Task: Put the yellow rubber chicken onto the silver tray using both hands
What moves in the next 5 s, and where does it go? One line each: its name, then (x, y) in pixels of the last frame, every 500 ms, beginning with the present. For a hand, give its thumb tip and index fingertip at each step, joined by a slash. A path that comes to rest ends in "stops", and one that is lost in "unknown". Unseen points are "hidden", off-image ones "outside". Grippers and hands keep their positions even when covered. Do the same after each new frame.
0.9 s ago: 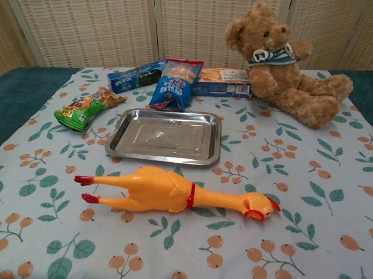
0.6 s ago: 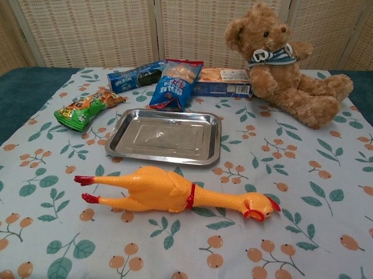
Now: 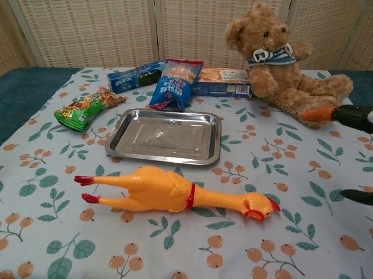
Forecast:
yellow rubber chicken: (174, 194) (174, 194) (174, 194) (174, 185) (160, 163) (139, 160) (112, 157) (93, 157) (89, 158) (92, 156) (97, 161)
left robot hand: outside outside outside outside outside (0, 195)/(51, 125) (49, 200)/(97, 131) (77, 191)/(115, 128) (82, 185)/(102, 138) (85, 183)/(101, 141) (85, 195)/(108, 144)
right robot hand: (341, 193)/(302, 117) (242, 212)/(219, 164) (219, 216)/(206, 186) (213, 204)/(208, 184) (200, 180)/(198, 163) (178, 165)/(175, 149) (152, 158)/(149, 141) (133, 158)/(131, 140) (133, 150)/(132, 133) (142, 145)/(141, 130) (146, 143)/(145, 128)

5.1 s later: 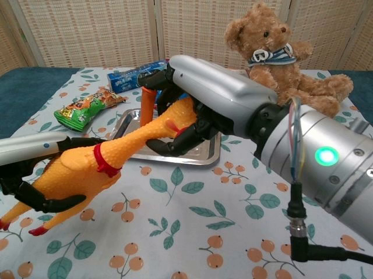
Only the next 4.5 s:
yellow rubber chicken: (97, 163) (99, 159) (103, 151) (108, 149) (109, 148) (117, 129) (139, 112) (161, 108) (171, 118) (175, 129)
silver tray: (166, 136) (166, 136) (166, 136) (166, 136) (166, 136) (166, 136) (166, 136) (166, 136) (163, 139) (160, 141)
left robot hand: (85, 198)/(110, 145) (84, 194)/(103, 144) (88, 177)/(106, 134) (92, 173)/(114, 128) (91, 178)/(123, 121) (80, 149)/(120, 101) (51, 99)/(64, 51) (11, 80)/(23, 29) (8, 99)/(28, 49) (10, 108)/(33, 60)
right robot hand: (146, 142)/(146, 128) (148, 139)/(147, 124) (154, 138)/(152, 123) (158, 136)/(156, 121) (161, 131)/(160, 116) (177, 117)/(178, 103) (187, 108)/(188, 94) (200, 107)/(201, 95) (206, 124)/(206, 96) (209, 138)/(203, 85)

